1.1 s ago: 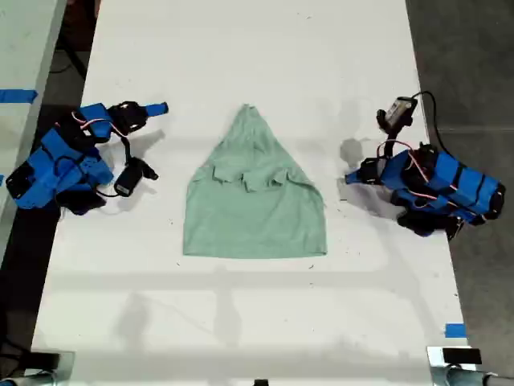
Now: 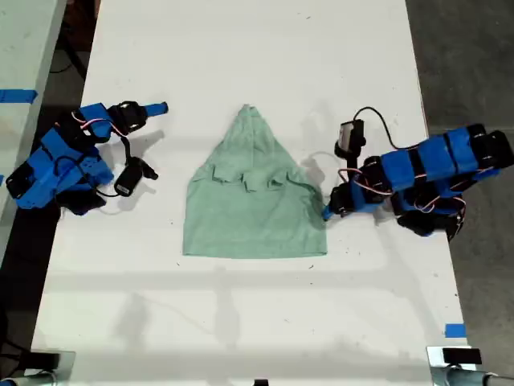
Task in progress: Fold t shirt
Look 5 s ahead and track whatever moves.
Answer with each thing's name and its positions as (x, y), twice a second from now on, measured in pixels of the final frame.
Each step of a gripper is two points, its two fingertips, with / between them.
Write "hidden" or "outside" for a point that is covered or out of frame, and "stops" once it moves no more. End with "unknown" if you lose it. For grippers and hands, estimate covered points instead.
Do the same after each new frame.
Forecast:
robot's right gripper: (334, 213)/(345, 213) (323, 220)/(332, 219) (324, 220)/(325, 220) (285, 217)/(287, 217) (255, 222)/(258, 221) (262, 210)/(272, 207) (318, 178)/(319, 178) (341, 183)/(342, 183) stops

